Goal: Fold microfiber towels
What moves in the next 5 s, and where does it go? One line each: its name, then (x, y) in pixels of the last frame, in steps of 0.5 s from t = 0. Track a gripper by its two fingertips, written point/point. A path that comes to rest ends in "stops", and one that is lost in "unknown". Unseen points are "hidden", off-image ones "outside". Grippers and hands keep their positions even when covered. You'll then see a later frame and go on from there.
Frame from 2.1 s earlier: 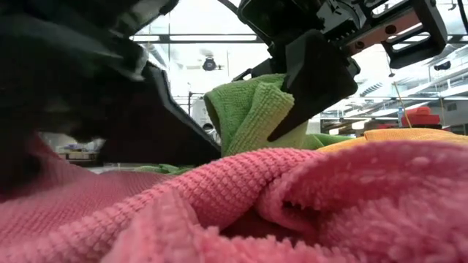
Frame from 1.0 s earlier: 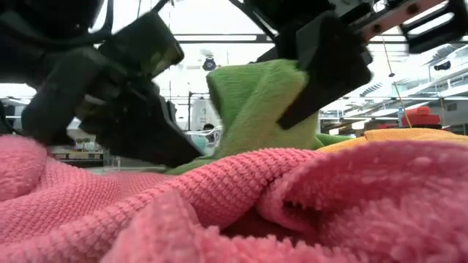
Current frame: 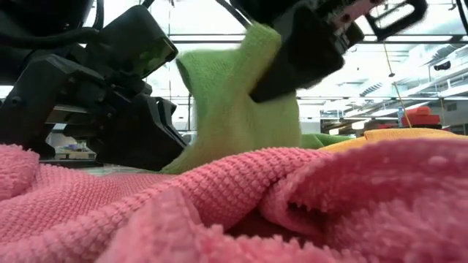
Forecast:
green microfiber towel: (238, 114) (231, 117) (225, 120) (226, 120) (215, 117) (201, 128) (190, 139) (191, 146) (192, 154) (193, 153) (196, 150)
pink microfiber towel: (12, 170) (11, 169) (11, 169) (11, 169) (11, 168) (7, 167) stops
robot's left gripper: (204, 171)/(203, 172) (202, 133)/(201, 133) (211, 163)/(211, 163) (180, 124)/(180, 124) (168, 136)/(163, 135) (165, 159)/(164, 160) (146, 173)/(145, 173) (139, 179)/(136, 180) stops
robot's right gripper: (250, 93)/(242, 99) (229, 97)/(224, 102) (228, 96)/(223, 100) (229, 97)/(224, 101) (223, 85)/(217, 90) (198, 112)/(194, 116) (183, 124)/(181, 127) (180, 149)/(178, 150) (186, 159)/(184, 162) (186, 154)/(185, 159) (194, 142)/(192, 148)

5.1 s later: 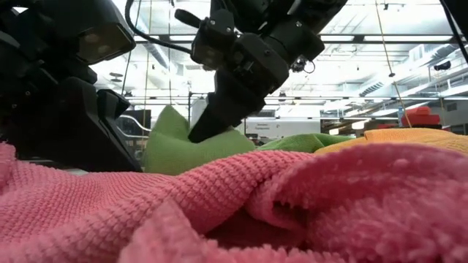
green microfiber towel: (196, 149) (195, 153) (201, 158) (201, 158) (200, 157) (201, 158) (208, 162) (207, 158) stops
robot's left gripper: (138, 179)/(136, 179) (121, 171)/(120, 171) (183, 135)/(181, 135) (188, 148)/(188, 149) (175, 163)/(175, 163) (173, 162)/(174, 163) (172, 162)/(173, 163) (170, 163)/(170, 164) (169, 164)/(169, 165) (164, 122)/(162, 117) (187, 144)/(190, 137)
robot's right gripper: (192, 138)/(190, 143) (187, 150)/(183, 153) (196, 160)/(192, 162) (194, 156)/(190, 160) (192, 116)/(190, 125) (188, 123)/(180, 129) (216, 165)/(209, 166) (201, 124)/(196, 132) (218, 154)/(211, 158) (219, 129)/(209, 136) (245, 108)/(230, 119)

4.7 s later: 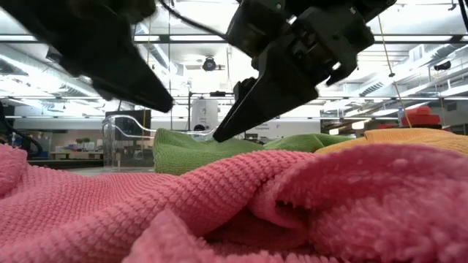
green microfiber towel: (207, 155) (207, 156) (207, 157) (207, 155) (207, 155) (207, 155) (199, 154) (181, 152) (162, 151) (155, 140) (174, 114)
robot's left gripper: (174, 113)/(174, 108) (191, 148)/(194, 140) (186, 176)/(189, 162) (195, 150)/(195, 133) (188, 169)/(188, 148) (186, 185)/(188, 157) (184, 188)/(184, 170) (175, 183)/(174, 182) (157, 153)/(156, 152) (151, 132)/(150, 131) (176, 101)/(175, 100)
robot's right gripper: (225, 130)/(215, 138) (257, 101)/(236, 113) (284, 107)/(252, 119) (302, 134)/(266, 129) (290, 149)/(257, 137) (288, 153)/(257, 140) (286, 152)/(256, 140) (286, 152)/(256, 140) (281, 144)/(252, 134) (282, 147)/(254, 137) (286, 153)/(258, 142)

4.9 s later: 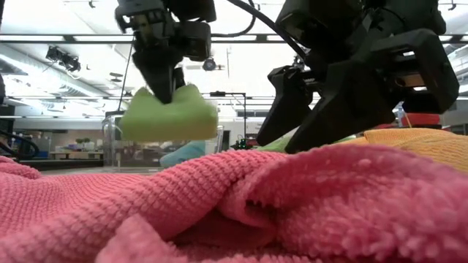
green microfiber towel: (169, 117) (195, 102) (192, 115) (189, 127) (188, 138) (191, 144) stops
robot's left gripper: (170, 108)/(169, 107) (186, 100)/(186, 99) (180, 103)/(180, 102) (178, 124)/(178, 124) (179, 138)/(179, 138) (182, 149)/(183, 147) (183, 150)/(187, 146) (189, 139)/(192, 139) (199, 103)/(200, 103) (204, 89)/(202, 86) (159, 60)/(149, 41)
robot's right gripper: (288, 153)/(259, 142) (286, 156)/(259, 145) (292, 161)/(265, 151) (293, 159)/(271, 154) (301, 164)/(278, 157) (304, 165)/(280, 157) (304, 165)/(280, 157) (304, 165)/(279, 157) (309, 173)/(285, 162) (303, 183)/(284, 168) (303, 180)/(281, 163)

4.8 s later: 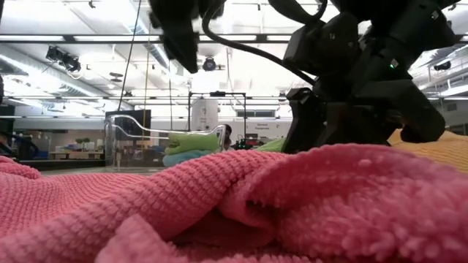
pink microfiber towel: (10, 170) (10, 170) (10, 170) (10, 170) (10, 169) (10, 168) (9, 123) (42, 85) (130, 71) (217, 58) (243, 36)
robot's left gripper: (192, 71)/(190, 59) (106, 89)/(92, 70) (5, 89)/outside outside outside outside outside outside outside outside outside
robot's right gripper: (299, 179)/(280, 164) (312, 177)/(283, 163) (324, 168)/(288, 158) (348, 161)/(298, 151) (348, 159)/(298, 151) (352, 157)/(300, 150) (334, 131)/(284, 129) (336, 76)/(276, 79) outside outside/(249, 7) outside

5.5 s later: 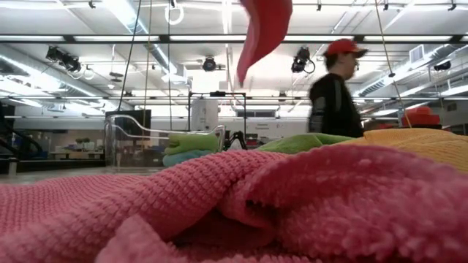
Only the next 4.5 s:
pink microfiber towel: (263, 15) (258, 11) (249, 11) (262, 14) (254, 18) (246, 39) (262, 64) (238, 68) (203, 67) (168, 66)

